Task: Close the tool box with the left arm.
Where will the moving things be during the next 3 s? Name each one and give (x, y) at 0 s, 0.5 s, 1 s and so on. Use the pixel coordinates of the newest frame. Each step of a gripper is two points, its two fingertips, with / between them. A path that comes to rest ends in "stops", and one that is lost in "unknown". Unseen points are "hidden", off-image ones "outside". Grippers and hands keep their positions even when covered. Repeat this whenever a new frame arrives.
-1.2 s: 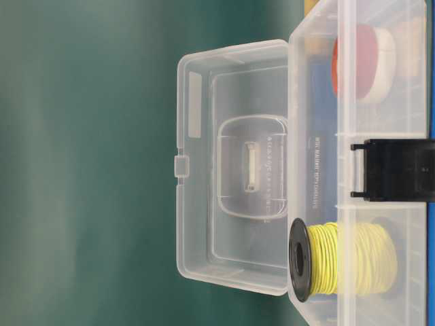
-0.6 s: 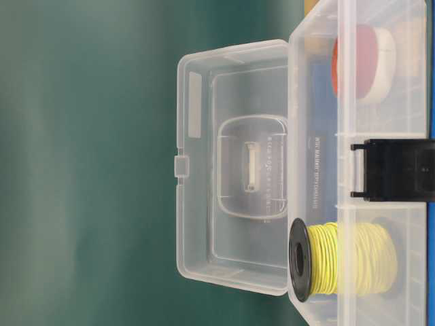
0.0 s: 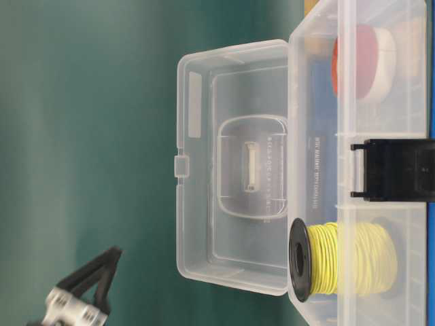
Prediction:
clear plastic toolbox lid: (233, 168) (233, 168) (233, 168) (251, 166) (270, 165) (288, 163) (289, 163)
black robot gripper: (120, 251)/(116, 248) (181, 209)/(175, 207) (213, 210)/(208, 206) (215, 231)/(217, 244) (216, 252)/(226, 282) (217, 273)/(234, 320) outside

